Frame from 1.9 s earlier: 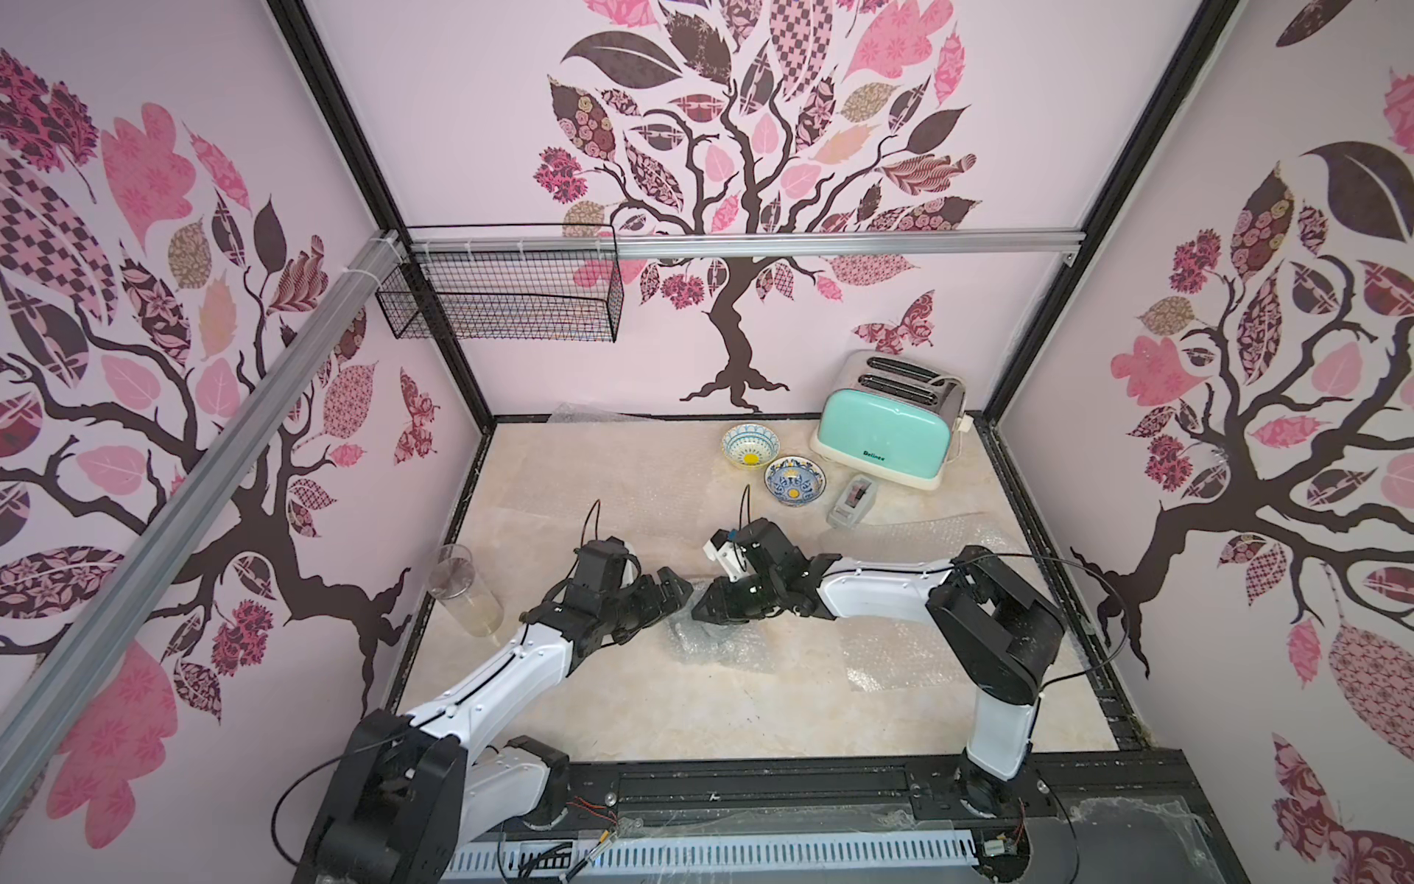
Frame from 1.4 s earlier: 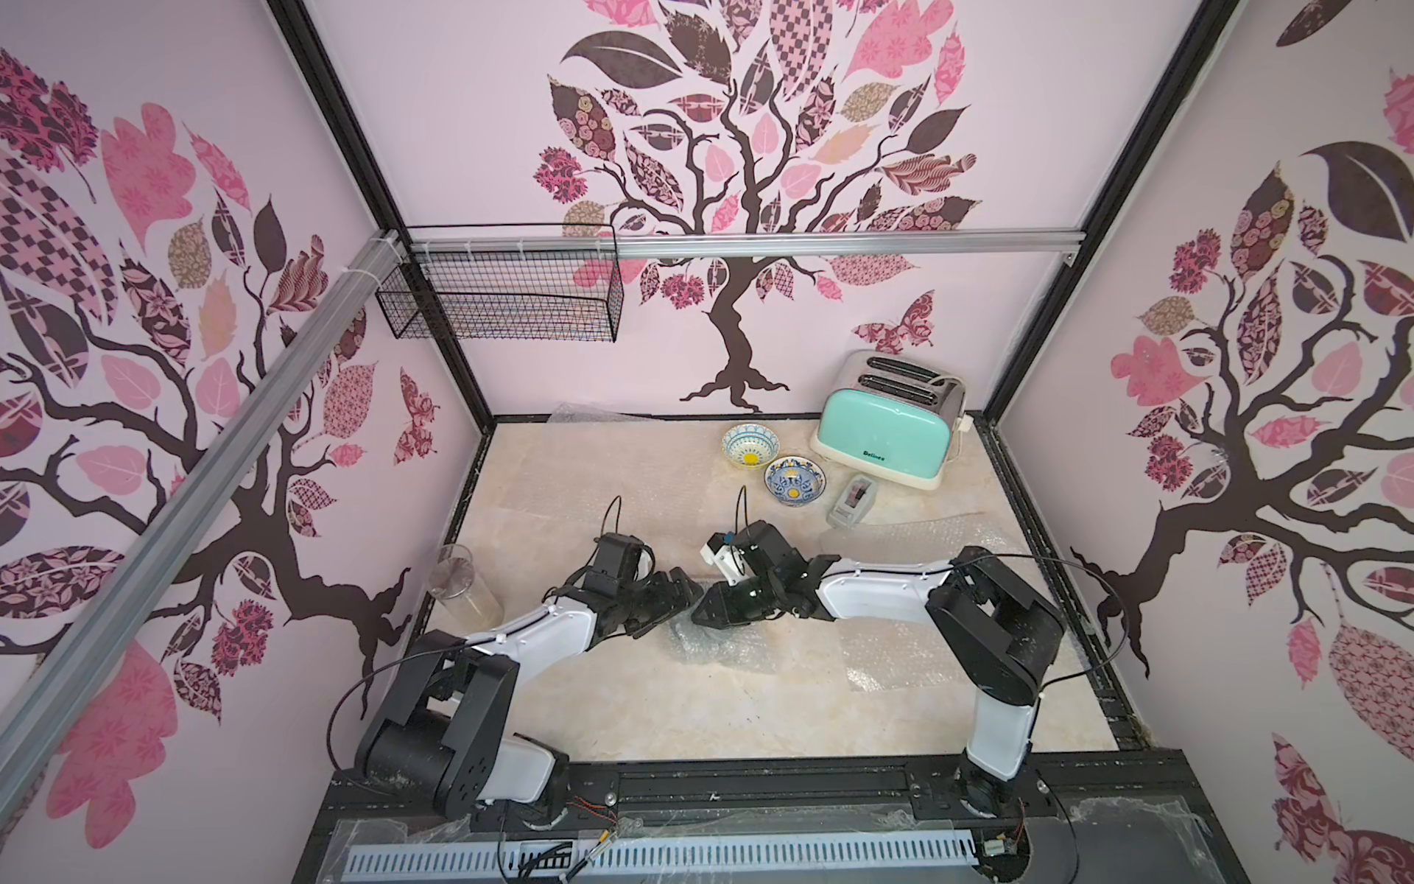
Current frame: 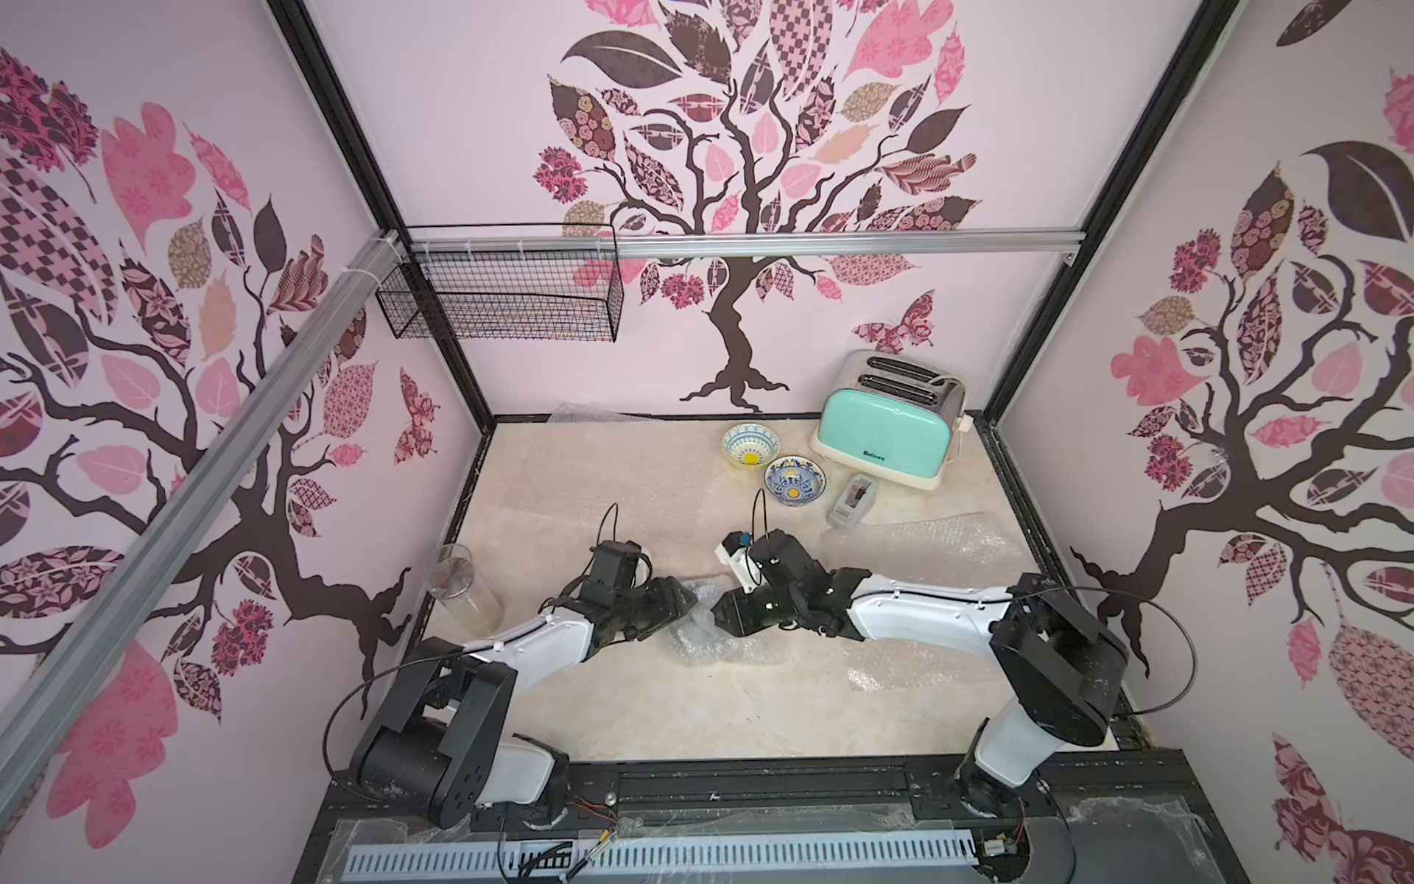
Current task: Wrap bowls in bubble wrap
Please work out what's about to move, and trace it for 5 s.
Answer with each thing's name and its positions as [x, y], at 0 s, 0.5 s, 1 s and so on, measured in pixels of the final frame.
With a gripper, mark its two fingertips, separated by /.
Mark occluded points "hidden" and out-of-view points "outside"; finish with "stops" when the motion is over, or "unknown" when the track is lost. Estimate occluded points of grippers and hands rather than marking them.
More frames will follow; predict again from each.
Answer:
robot's left gripper: [671, 614]/[695, 599] [670, 615]/[696, 600] [661, 619]/[695, 597] [669, 649]/[706, 628] stops
robot's right gripper: [707, 619]/[715, 616] [695, 643]/[704, 637] [695, 647]/[706, 639] [696, 650]/[708, 641] [697, 649]/[709, 640] [710, 610]/[725, 600] [851, 495]/[867, 506] [852, 493]/[863, 506] [845, 498]/[854, 511] stops

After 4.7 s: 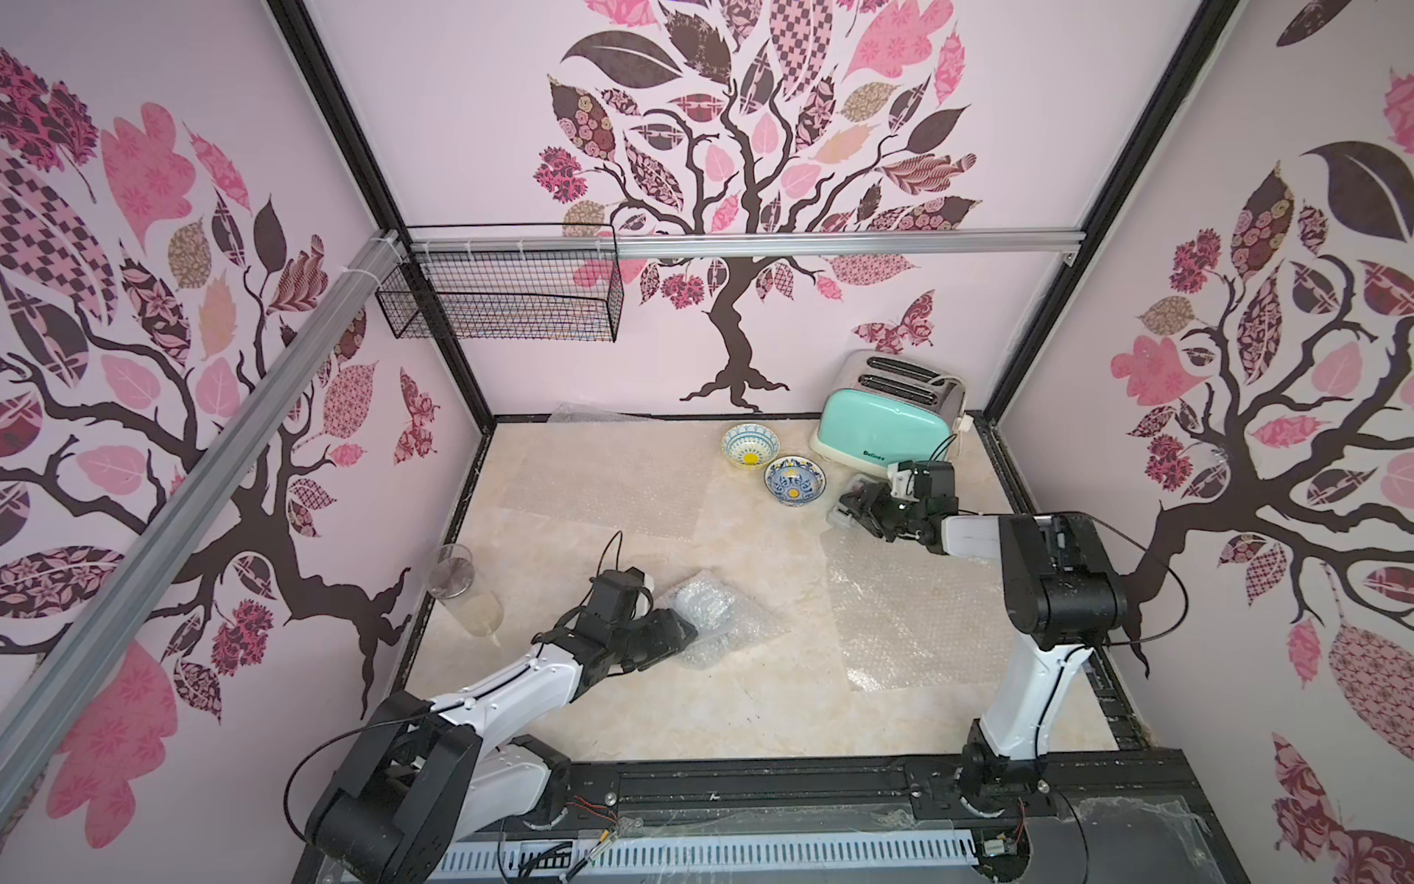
robot's right gripper: [840, 498]/[848, 510] [841, 499]/[846, 507] [841, 498]/[843, 503] [842, 502]/[842, 502] [842, 499]/[842, 499] [833, 509]/[833, 510] [830, 518]/[830, 519] [832, 525]/[832, 525] stops

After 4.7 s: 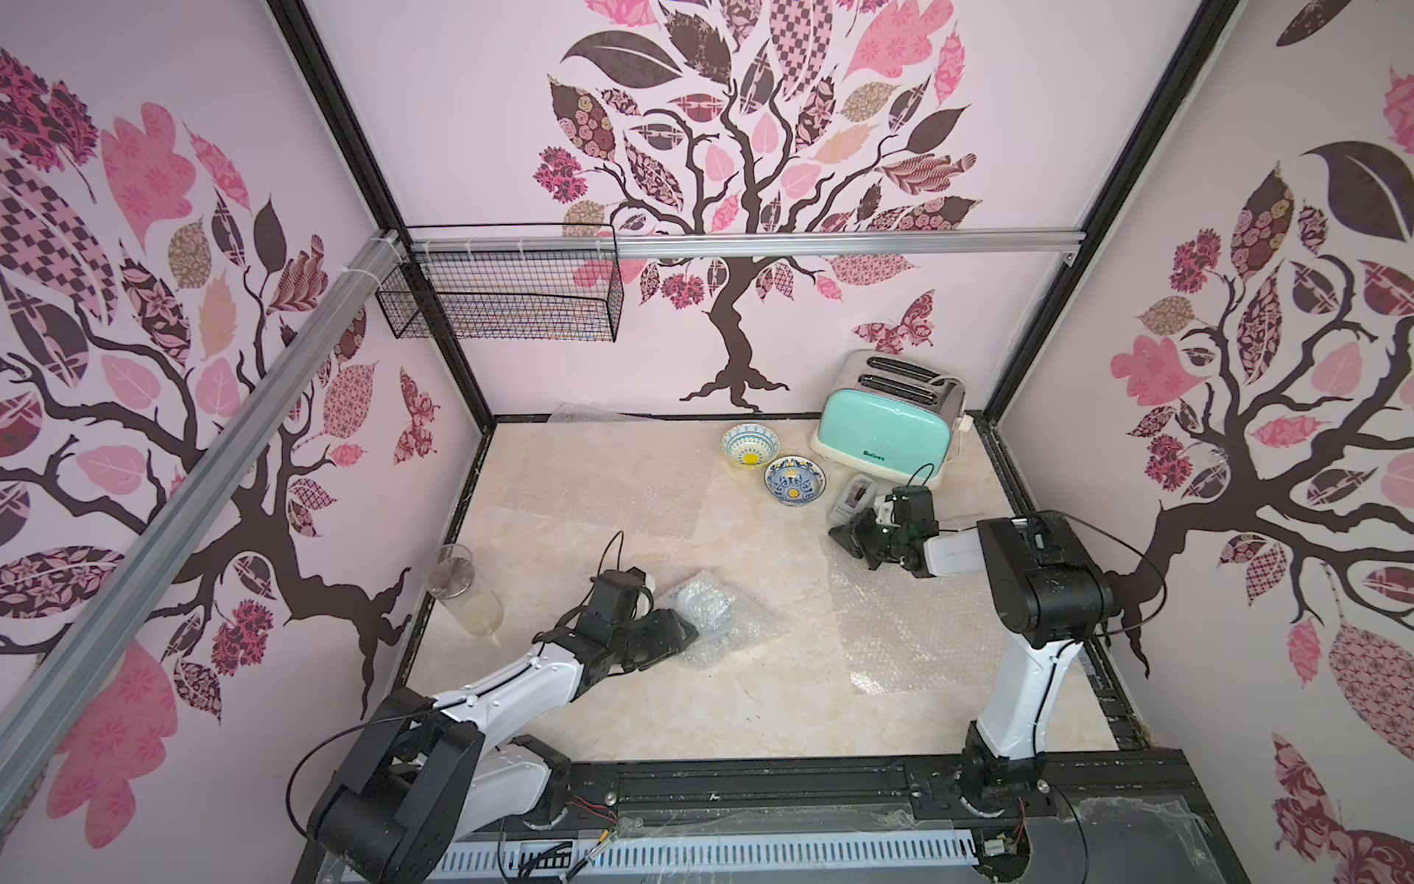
robot's right gripper: [831, 533]/[832, 533] [824, 527]/[825, 528] [822, 533]/[822, 533] [770, 616]/[771, 615] [737, 639]/[737, 639] [711, 643]/[711, 643] [710, 642]/[710, 642] [706, 646]/[706, 646] stops

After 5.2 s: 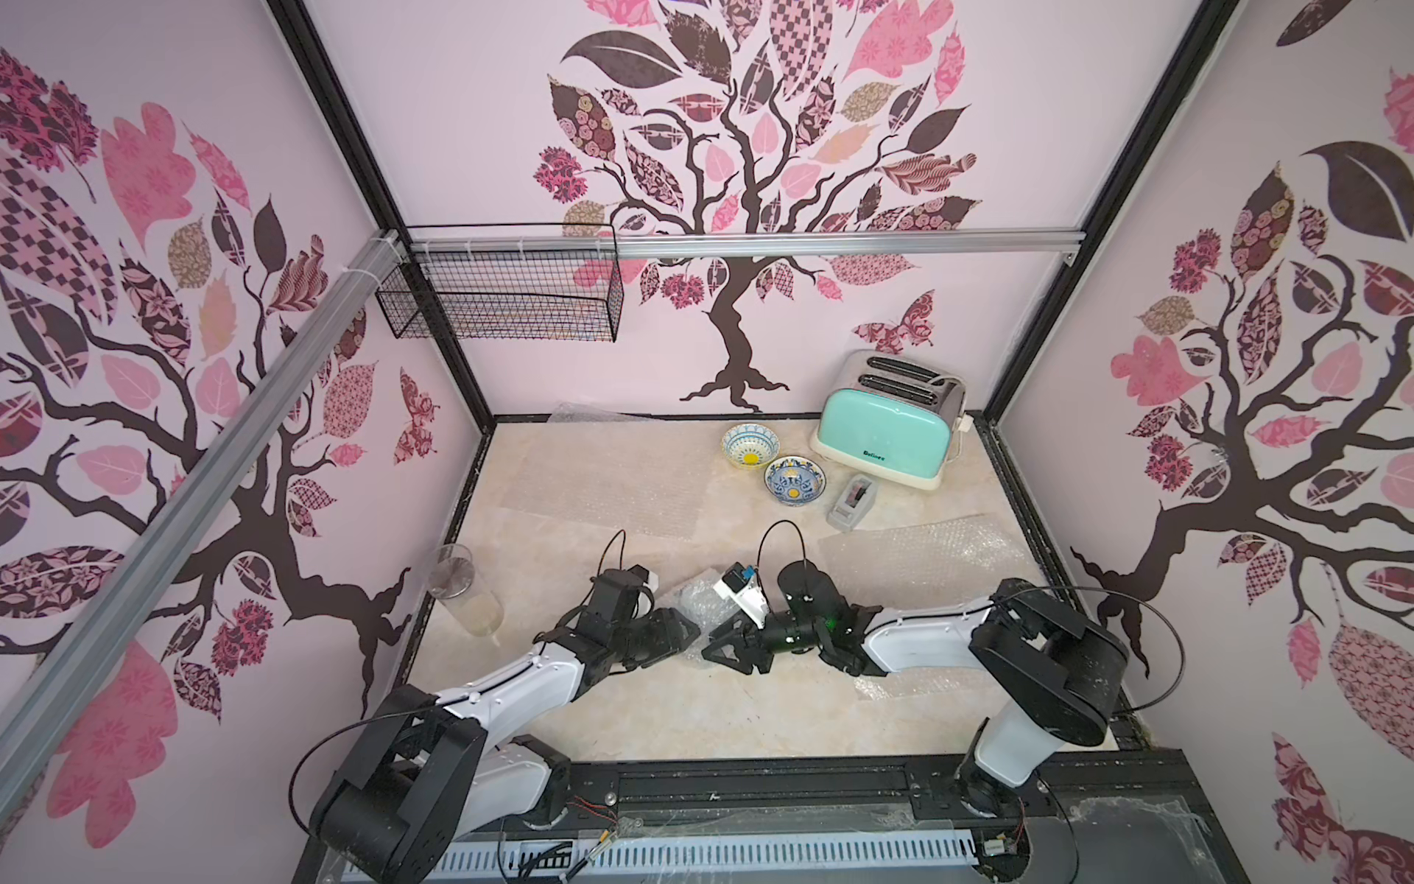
robot's left gripper: [679, 641]/[699, 632] [679, 641]/[699, 632] [679, 641]/[699, 632] [679, 641]/[699, 632] [679, 641]/[699, 632] [679, 642]/[699, 633] [679, 642]/[699, 633] [679, 642]/[699, 633] [679, 642]/[699, 633] [678, 641]/[698, 632] [674, 595]/[686, 587]
robot's right gripper: [703, 653]/[711, 637] [701, 650]/[711, 631] [704, 638]/[715, 614] [708, 635]/[708, 635] [705, 633]/[706, 632] [706, 631]/[707, 630] [704, 622]/[705, 621] [708, 644]/[708, 643] [706, 633]/[707, 632] [710, 651]/[712, 648] [744, 627]/[747, 623]

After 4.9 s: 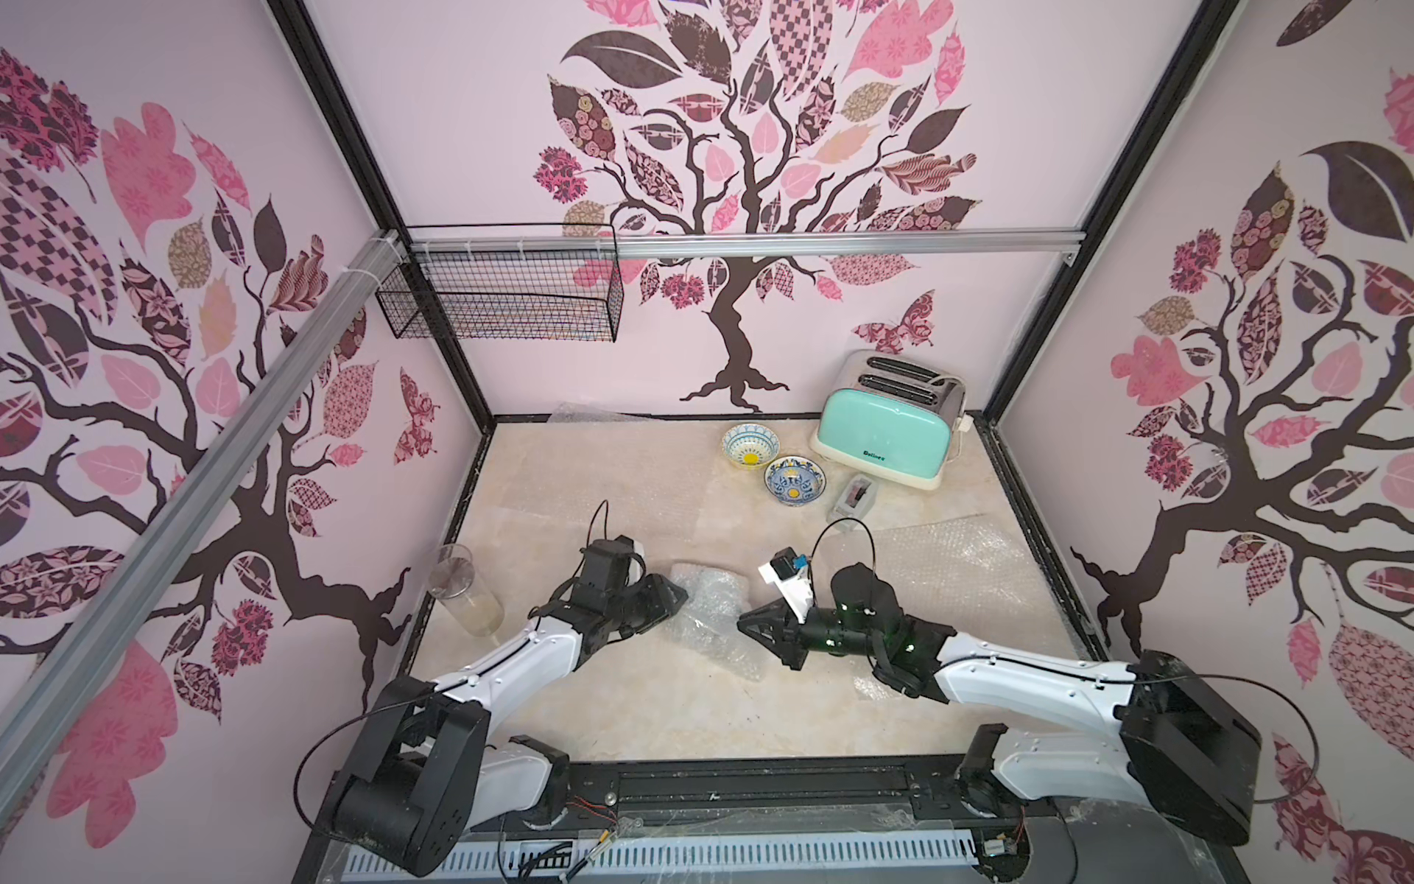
bubble-wrapped bowl: [714, 612] [713, 593] [712, 595] [711, 597] [715, 598] [716, 599] [716, 599] [718, 599] [710, 607] [680, 588] [619, 553]
robot's left gripper: [672, 604]/[687, 595] [670, 585]/[673, 583] [664, 592]/[666, 590] [642, 601]/[670, 581] [665, 608]/[702, 589] [663, 614]/[701, 595] [666, 630]/[706, 607] [676, 631]/[712, 608] [689, 623]/[696, 619] [676, 619]/[680, 617] [597, 563]/[599, 560]
robot's right gripper: [738, 625]/[741, 620] [751, 622]/[755, 617] [728, 610]/[733, 605] [698, 590]/[703, 586] [725, 576]/[730, 573] stops

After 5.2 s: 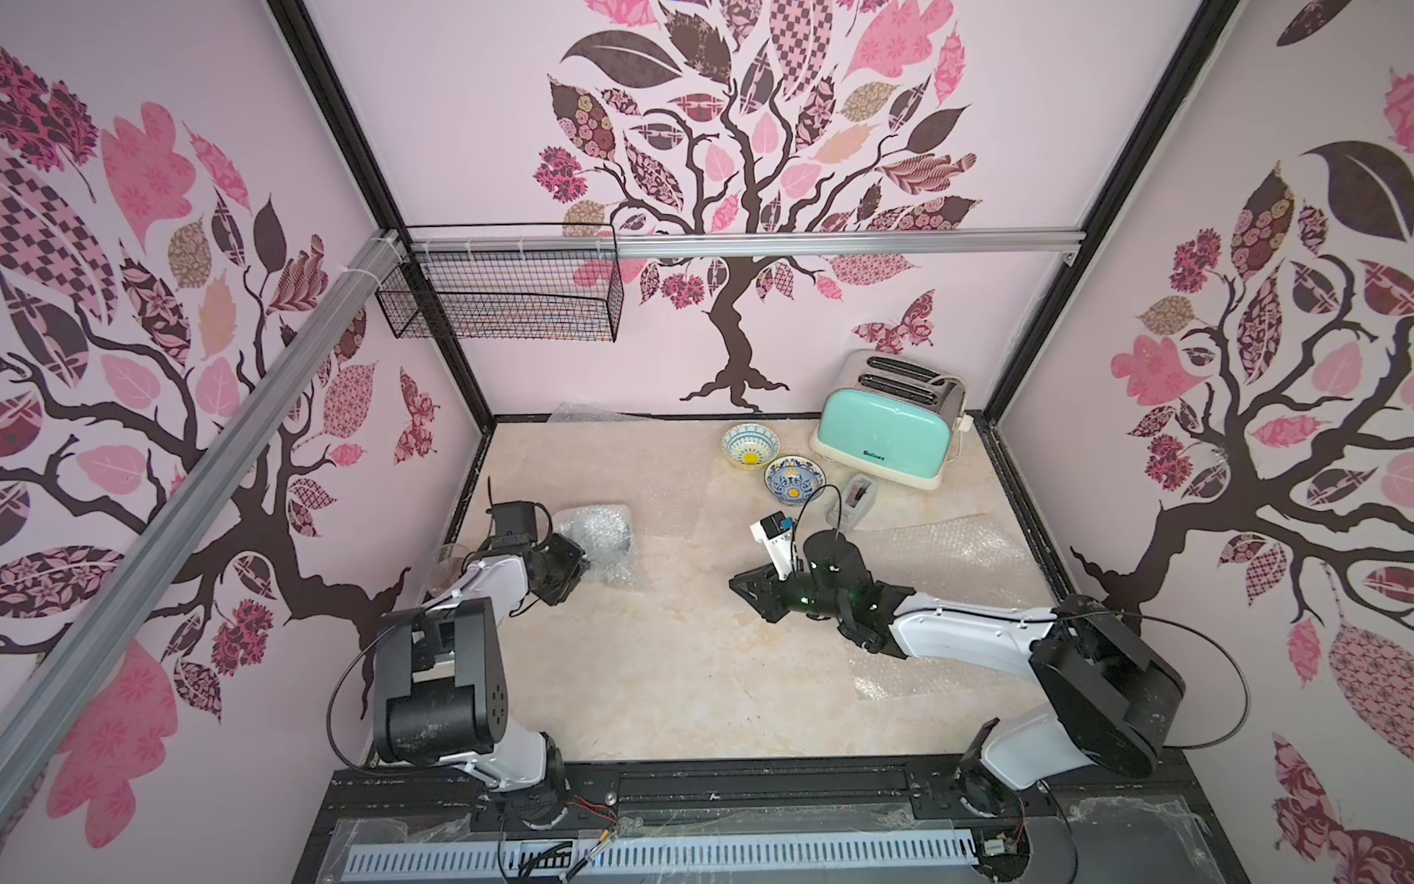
clear bubble wrap sheet: [608, 473] [608, 473] [608, 473] [608, 473] [608, 473] [613, 477] [659, 505] [726, 581] [712, 613] [727, 599] [727, 599]
robot's left gripper: [584, 568]/[586, 564] [578, 572]/[584, 561] [566, 573]/[583, 541] [533, 548]/[560, 516] [540, 573]/[571, 543] [543, 575]/[574, 546] [546, 576]/[577, 548] [553, 574]/[583, 547] [581, 573]/[612, 550] [611, 590]/[645, 573] [617, 588]/[650, 570]
robot's right gripper: [730, 583]/[735, 580] [728, 587]/[736, 582] [727, 588]/[738, 581] [696, 543]/[720, 534] [657, 513]/[683, 503] [671, 519]/[685, 512] [718, 550]/[720, 549] [807, 654]/[809, 652] [791, 680]/[794, 676] [808, 635]/[834, 613] [731, 611]/[748, 603]

